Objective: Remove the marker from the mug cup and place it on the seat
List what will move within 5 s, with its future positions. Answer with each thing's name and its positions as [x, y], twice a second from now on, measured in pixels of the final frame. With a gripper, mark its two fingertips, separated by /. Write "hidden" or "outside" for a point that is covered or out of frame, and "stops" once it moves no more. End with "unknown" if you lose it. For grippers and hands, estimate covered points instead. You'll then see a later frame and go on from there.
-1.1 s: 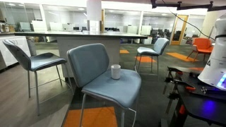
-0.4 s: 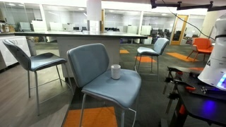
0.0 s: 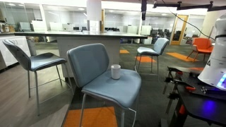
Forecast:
gripper: [143, 20]/[143, 19] [133, 40]/[134, 40] [126, 52]/[129, 53] [120, 59]/[123, 61] [115, 62]/[119, 65] [113, 65]/[116, 67] [112, 65]/[114, 68] [112, 65]/[115, 68] [114, 66]/[115, 68] [113, 64]/[115, 66] [114, 63]/[115, 66]

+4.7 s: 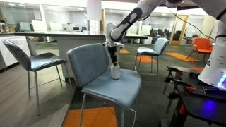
green marker: hidden hidden hidden hidden hidden hidden hidden [117, 68] [117, 63] [121, 70] [125, 82]
gripper: [113, 63]/[115, 65] [114, 64]/[115, 66] [115, 65]/[116, 67] [115, 67]/[116, 68] [113, 67]/[113, 69] [113, 69]/[113, 70] [113, 70]/[114, 70] [116, 65]/[116, 66] [116, 60]/[116, 60] [119, 66]/[120, 67] [122, 79]/[123, 80]

